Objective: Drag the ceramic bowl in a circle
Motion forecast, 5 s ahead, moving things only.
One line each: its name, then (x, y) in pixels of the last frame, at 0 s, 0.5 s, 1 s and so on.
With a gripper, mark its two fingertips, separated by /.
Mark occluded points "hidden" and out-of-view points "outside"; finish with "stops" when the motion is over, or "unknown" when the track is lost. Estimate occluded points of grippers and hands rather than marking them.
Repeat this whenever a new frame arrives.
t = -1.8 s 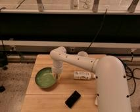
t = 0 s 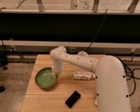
green ceramic bowl: (46, 78) (48, 76) (51, 73) (54, 73) (54, 78) (52, 85) (46, 84) (44, 80) (45, 76) (50, 72) (53, 72)
robot's right gripper: (57, 80)/(56, 80) (58, 80)/(56, 80) (61, 76)/(60, 76) (64, 75)/(63, 75) (64, 82)/(63, 82) (63, 90)/(61, 89) (57, 88)/(56, 88) (55, 81)/(54, 81) (55, 79)/(54, 79) (59, 72)/(58, 71) (62, 74)/(60, 74)

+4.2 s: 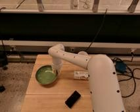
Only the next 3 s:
green ceramic bowl: (46, 75) (52, 70) (53, 74) (52, 79) (47, 82) (43, 81) (46, 76)
robot's right gripper: (57, 75)/(56, 75) (61, 72)/(60, 71) (62, 76)/(61, 75) (63, 81)/(61, 81) (58, 83)/(57, 83) (54, 81)/(53, 81) (56, 77)/(55, 77)

